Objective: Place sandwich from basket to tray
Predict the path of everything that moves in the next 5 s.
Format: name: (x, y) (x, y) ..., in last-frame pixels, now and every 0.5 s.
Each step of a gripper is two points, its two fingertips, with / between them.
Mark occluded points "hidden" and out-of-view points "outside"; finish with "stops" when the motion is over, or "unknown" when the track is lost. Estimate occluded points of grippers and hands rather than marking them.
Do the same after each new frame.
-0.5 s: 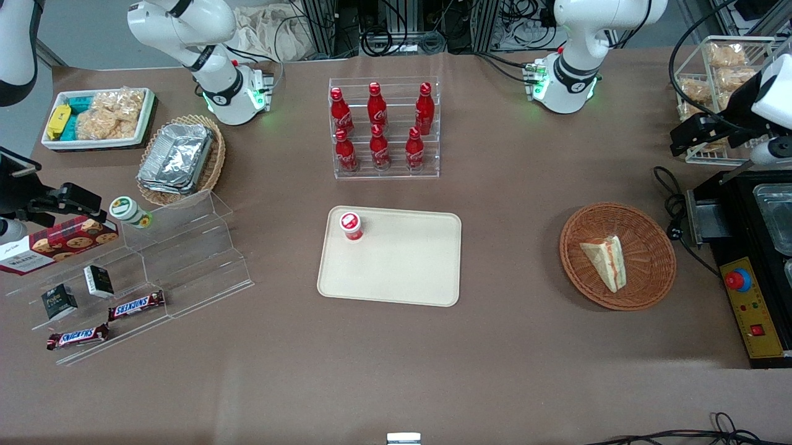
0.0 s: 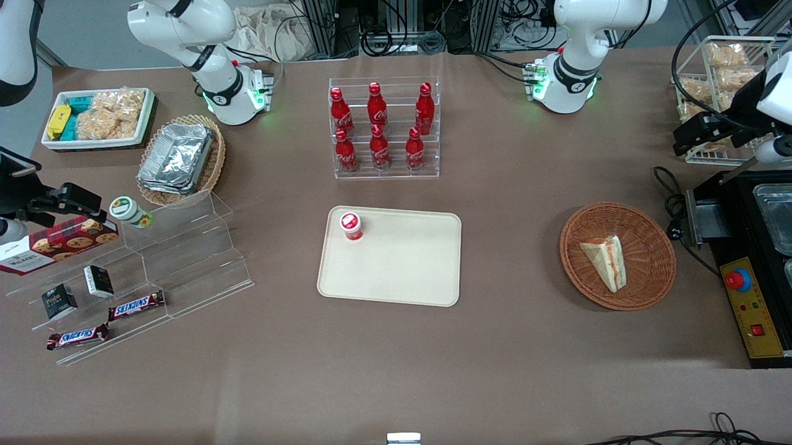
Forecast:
triangular sandwich: (605, 262) (605, 262) (605, 262) (605, 262) (605, 262) (605, 262) (610, 263) (639, 225) (585, 226) (520, 233) hidden
gripper: (679, 159)/(731, 151) (680, 166)/(729, 157) (662, 214)/(706, 202) (626, 259)/(662, 244) (600, 265)/(630, 251) (596, 266)/(618, 255) (610, 262)/(617, 259) (644, 221)/(651, 218) (581, 175)/(589, 172) (492, 186)/(499, 184) (455, 234)/(461, 232)

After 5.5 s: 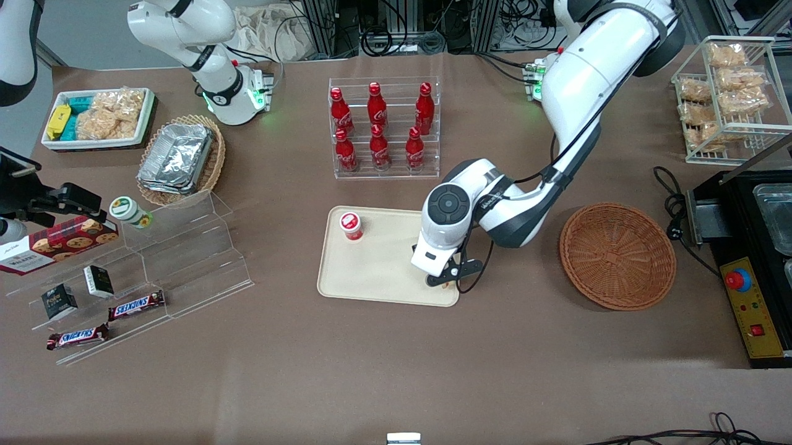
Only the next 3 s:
gripper: (437, 257)/(442, 255) (432, 261)/(443, 257) (422, 272)/(452, 259) (474, 270)/(508, 246) (556, 242)/(597, 221) (649, 214)/(698, 202) (687, 190)/(738, 182)

